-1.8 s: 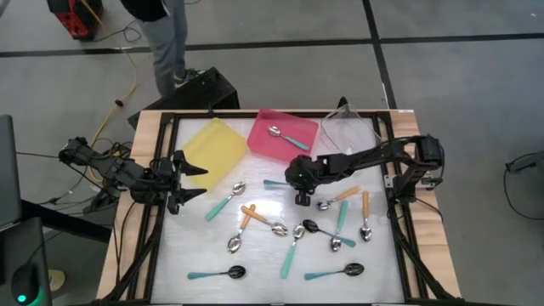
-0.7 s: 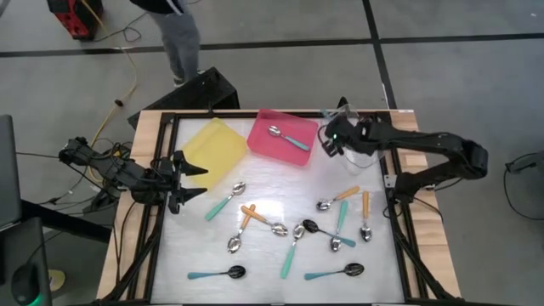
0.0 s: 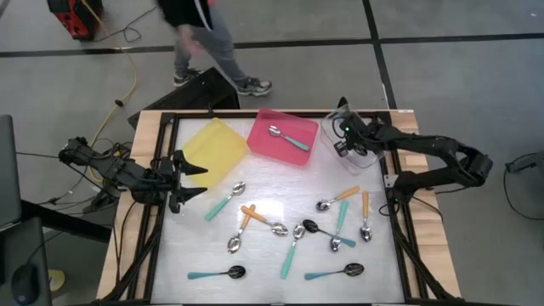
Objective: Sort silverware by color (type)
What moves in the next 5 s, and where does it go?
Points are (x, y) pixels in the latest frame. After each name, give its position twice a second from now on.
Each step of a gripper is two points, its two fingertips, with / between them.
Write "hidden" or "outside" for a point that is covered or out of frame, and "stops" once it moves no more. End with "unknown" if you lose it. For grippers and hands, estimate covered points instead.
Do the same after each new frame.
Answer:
robot's right gripper: (349, 138)/(350, 137) (348, 143)/(349, 143) (343, 143)/(349, 140) (336, 129)/(343, 124) (334, 133)/(339, 128) (329, 138)/(335, 132) (320, 147)/(324, 141) (317, 166)/(320, 156) (337, 187)/(344, 179) (345, 201)/(355, 196) (354, 207)/(366, 204)

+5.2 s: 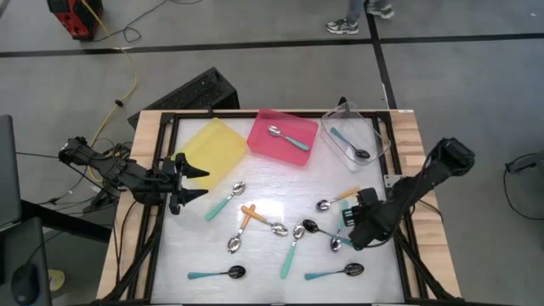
silver spoon with orange handle: hidden hidden hidden hidden (351, 206) (300, 216) (265, 197) (234, 172) (210, 150) (213, 145) (216, 140)
robot's right gripper: (359, 208)/(371, 205) (361, 210)/(373, 208) (360, 212)/(366, 211) (364, 210)/(367, 209) (345, 198)/(348, 197) (290, 216)/(291, 214) (254, 193)/(255, 190) (218, 163)/(219, 160) (204, 147)/(205, 145) (207, 135)/(208, 133) (211, 136)/(213, 134)

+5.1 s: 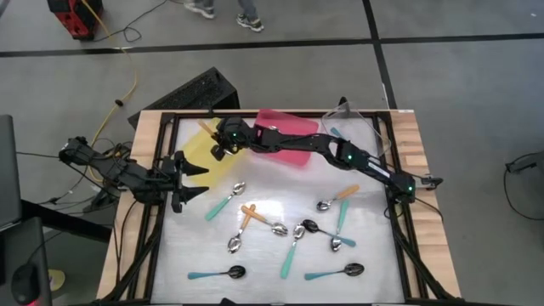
robot's left gripper: (209, 171)/(209, 188) (209, 171)/(209, 188) (209, 171)/(209, 187) (209, 171)/(209, 187) (208, 166)/(210, 181) (205, 154)/(207, 158) (213, 143)/(213, 143) (221, 134)/(221, 134) (217, 135)/(217, 135) (216, 128)/(216, 128) (217, 130)/(217, 130)
robot's right gripper: (213, 137)/(214, 135) (216, 137)/(218, 135) (216, 136)/(220, 132) (214, 137)/(220, 130) (220, 139)/(222, 137) (247, 118)/(247, 118) (300, 93)/(300, 93) (314, 106)/(315, 105) (314, 111)/(314, 110) stops

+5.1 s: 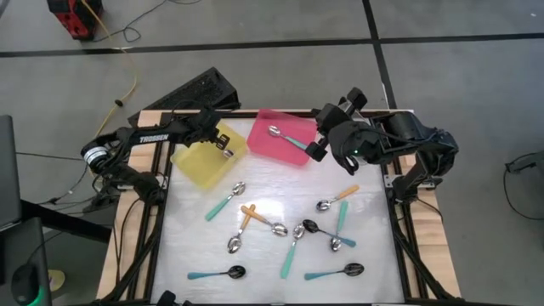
silver spoon with orange handle: (215, 144) (214, 148) (213, 152) (212, 156) stops
robot's left gripper: (216, 131)/(216, 131) (210, 136)/(210, 136) (209, 135)/(209, 135) (206, 144)/(206, 144) (215, 149)/(215, 149) (190, 146)/(190, 146) (200, 170)/(200, 170) (218, 190)/(218, 190) (219, 200)/(219, 200) (220, 205)/(220, 210) (221, 198)/(222, 210)
robot's right gripper: (314, 111)/(314, 110) (313, 113)/(314, 112) (313, 117)/(313, 116) (312, 124)/(312, 123) (324, 135)/(324, 135) (351, 152)/(351, 152) (341, 191)/(342, 190) (328, 212)/(328, 211) (327, 210)/(329, 207) (327, 201)/(330, 196) (326, 201)/(331, 195)

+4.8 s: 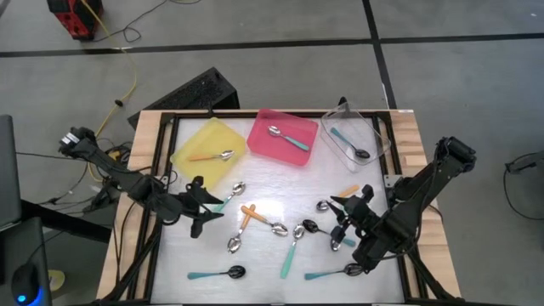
silver spoon with mint green handle: (225, 201) (225, 201) (225, 201) (225, 201) (225, 201) (227, 204) (232, 202) (237, 198) (239, 172) (242, 157) (232, 153)
robot's left gripper: (224, 203)/(224, 214) (219, 197)/(222, 208) (221, 196)/(225, 207) (221, 198)/(225, 208) (219, 200)/(224, 210) (220, 209)/(221, 210) (223, 208)/(224, 210) (230, 202)/(231, 203) (234, 175)/(235, 177) (240, 157)/(241, 159) (220, 153)/(220, 155)
robot's right gripper: (327, 202)/(331, 196) (325, 199)/(330, 192) (325, 198)/(330, 192) (324, 195)/(330, 188) (324, 196)/(330, 189) (324, 197)/(329, 190) (323, 203)/(328, 196) (321, 203)/(327, 196) (316, 180)/(323, 173) (289, 164)/(293, 156) (280, 168)/(282, 161)

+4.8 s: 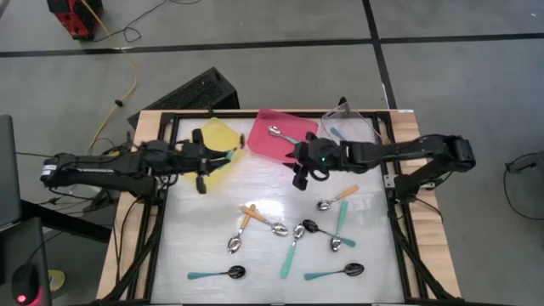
silver spoon with mint green handle: (233, 152) (231, 154) (241, 164) (243, 168) (240, 167) (237, 166) (239, 167) (239, 167) (233, 165) (233, 168) (238, 169)
robot's left gripper: (229, 155)/(229, 157) (226, 157)/(226, 159) (242, 168)/(242, 170) (244, 172)/(244, 174) (239, 173)/(238, 176) (238, 172)/(237, 175) (238, 172)/(238, 174) (238, 172)/(238, 175) (233, 171)/(232, 174) stops
robot's right gripper: (283, 166)/(285, 158) (276, 172)/(277, 164) (272, 170)/(274, 154) (262, 173)/(265, 157) (275, 210)/(275, 196) (278, 220)/(279, 206) (274, 199)/(278, 186) (272, 202)/(275, 188) (261, 191)/(264, 176) (250, 179)/(252, 162) (248, 173)/(250, 156)

